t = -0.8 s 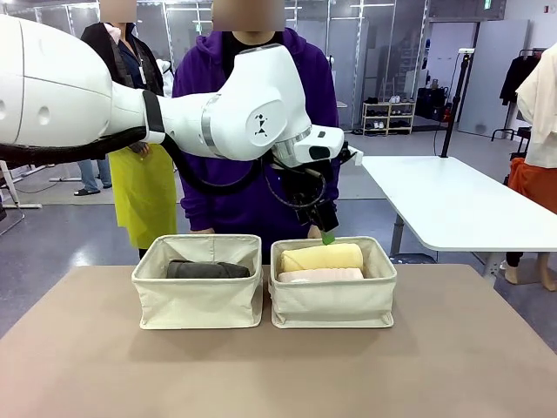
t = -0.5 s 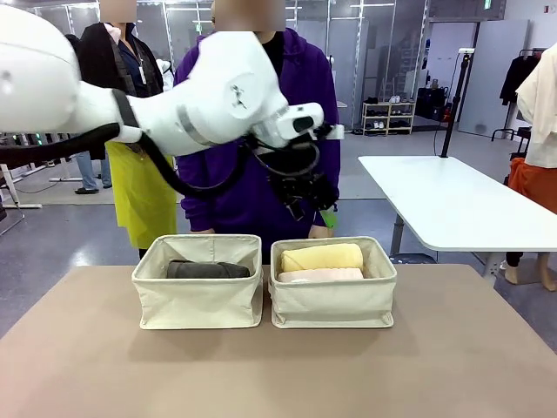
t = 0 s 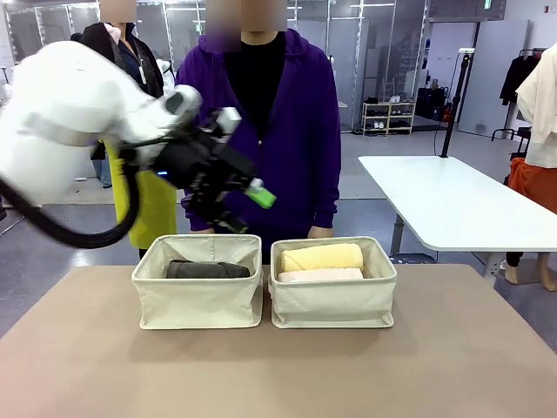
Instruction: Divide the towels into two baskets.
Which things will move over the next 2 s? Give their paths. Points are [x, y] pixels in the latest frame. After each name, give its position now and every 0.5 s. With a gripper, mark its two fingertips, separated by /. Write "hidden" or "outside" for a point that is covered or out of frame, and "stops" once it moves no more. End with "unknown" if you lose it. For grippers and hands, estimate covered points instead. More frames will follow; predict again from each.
black gripper with green tips: [272, 203]/[245, 229] [100, 175]/[104, 228] outside outside outside

